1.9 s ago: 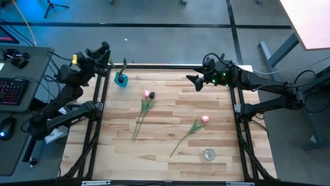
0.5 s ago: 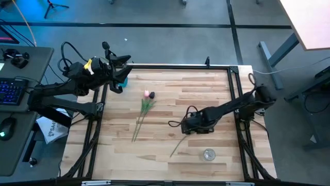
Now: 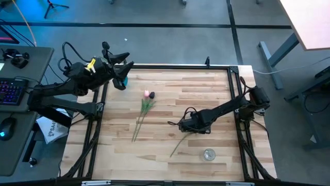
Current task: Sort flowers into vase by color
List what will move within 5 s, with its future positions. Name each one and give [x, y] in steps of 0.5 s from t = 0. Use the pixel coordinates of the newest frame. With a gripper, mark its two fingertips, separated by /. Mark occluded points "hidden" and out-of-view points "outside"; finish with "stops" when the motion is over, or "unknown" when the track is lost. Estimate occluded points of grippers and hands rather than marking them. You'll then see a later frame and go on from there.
pink tulip: [191, 133] [195, 130] [199, 104] [208, 112] [212, 123] [213, 127] [215, 130] [216, 132] [217, 133] stops
robot's left gripper: [129, 53]/[133, 61] [129, 52]/[133, 60] [114, 47]/[117, 55] [124, 49]/[126, 57] [122, 46]/[123, 54] [123, 46]/[124, 52] [123, 44]/[124, 51] [123, 45]/[124, 51] [123, 45]/[125, 52] [124, 46]/[126, 53] [125, 43]/[127, 51]
robot's right gripper: [186, 130]/[195, 131] [193, 127]/[193, 127] [198, 102]/[198, 102] [205, 116]/[205, 116] [212, 128]/[212, 128] [214, 135]/[213, 134] [214, 138]/[212, 136] [219, 139]/[215, 131] [229, 136]/[224, 128] [231, 126]/[227, 118] [222, 119]/[220, 112]

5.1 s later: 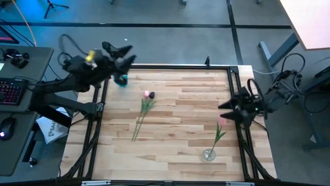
black tulip: [145, 113] [145, 113] [145, 113] [145, 113] [145, 113] [145, 113] [145, 113] [149, 114] [169, 92] [135, 65] [114, 49]
robot's left gripper: [132, 46]/[136, 54] [162, 81]/[164, 91] [165, 108]/[165, 116] [144, 125]/[148, 130] [144, 118]/[149, 122] [144, 113]/[148, 116] [144, 111]/[147, 113] [150, 114]/[150, 114] [170, 94]/[170, 94] [127, 55]/[127, 55] [110, 44]/[110, 44]
robot's right gripper: [221, 116]/[219, 108] [221, 82]/[222, 75] [216, 75]/[219, 70] [215, 73]/[219, 67] [214, 72]/[218, 67] [211, 74]/[215, 68] [210, 76]/[214, 70] [210, 76]/[214, 70] [210, 76]/[214, 70] [210, 74]/[215, 69] [205, 76]/[210, 71]

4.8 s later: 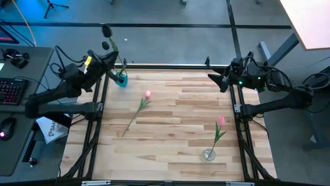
black tulip: [114, 49] [113, 50] [112, 52] [111, 55] [111, 57] [112, 57] [113, 61] stops
robot's left gripper: [117, 51]/[117, 51] [112, 44]/[112, 44] [110, 54]/[110, 54] [109, 55]/[109, 55] [114, 57]/[114, 57] [113, 57]/[113, 57] [110, 61]/[114, 62] [101, 58]/[106, 61] [93, 55]/[95, 61] [122, 57]/[122, 64] [149, 91]/[150, 98]
robot's right gripper: [208, 75]/[213, 70] [200, 77]/[205, 72] [199, 76]/[204, 71] [196, 78]/[201, 73] [188, 83]/[194, 77] [187, 83]/[192, 77] [187, 83]/[192, 78] [185, 82]/[189, 76] [185, 83]/[188, 77] [185, 81]/[189, 74] [198, 76]/[202, 68]

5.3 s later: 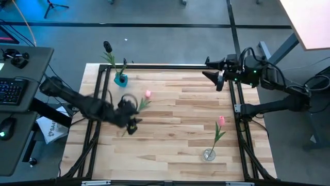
pink tulip: [139, 111] [139, 111] [139, 111] [144, 105] [159, 91] [166, 78] [167, 75] [167, 74] [174, 81] [187, 92] [199, 103]
robot's left gripper: [139, 112]/[142, 118] [136, 109]/[140, 113] [137, 107]/[141, 111] [139, 111]/[140, 112] [159, 98]/[159, 98] [166, 79]/[166, 79] [167, 77]/[167, 77] [167, 77]/[167, 77] [167, 78]/[167, 78] [152, 75]/[154, 79] [151, 78]/[154, 82]
robot's right gripper: [202, 72]/[206, 65] [200, 74]/[205, 66] [200, 73]/[204, 66] [200, 72]/[204, 65] [199, 71]/[202, 65] [183, 77]/[185, 70] [168, 77]/[170, 70] [167, 74]/[168, 71] [167, 73]/[167, 73] [185, 75]/[185, 75] [204, 95]/[204, 95]

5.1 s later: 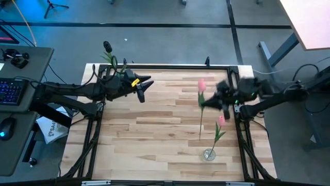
pink tulip: [201, 105] [205, 123] [213, 125] [213, 129] [212, 132] [215, 134] [216, 134] [217, 133] [217, 132] [216, 134] [212, 136]
robot's left gripper: [151, 77]/[153, 81] [151, 75]/[153, 78] [150, 74]/[153, 77] [149, 72]/[152, 75] stops
robot's right gripper: [202, 104]/[202, 104] [204, 126]/[204, 126] [219, 120]/[219, 120] [212, 130]/[212, 130] [217, 127]/[217, 127] [220, 132]/[220, 132] [216, 133]/[216, 133] [220, 131]/[220, 131] [218, 132]/[218, 132] [218, 134]/[217, 132] [222, 137]/[218, 132]

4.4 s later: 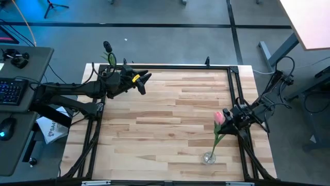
pink tulip: [217, 133] [213, 136] [208, 138] stops
robot's left gripper: [148, 71]/[151, 73] [148, 71]/[151, 74] [148, 71]/[151, 74] [146, 61]/[149, 65] [139, 60]/[139, 62] [147, 83]/[147, 83] [152, 92]/[152, 92] [144, 97]/[144, 97] [137, 99]/[137, 99] [137, 100]/[137, 100] [136, 102]/[136, 102]
robot's right gripper: [218, 133]/[217, 132] [221, 137]/[217, 132] [232, 136]/[225, 132] [233, 105]/[227, 100] [228, 71]/[228, 70] [196, 78]/[196, 78] [200, 86]/[200, 86] [206, 84]/[206, 84] [205, 86]/[205, 86] [213, 92]/[213, 92] [207, 103]/[207, 103]

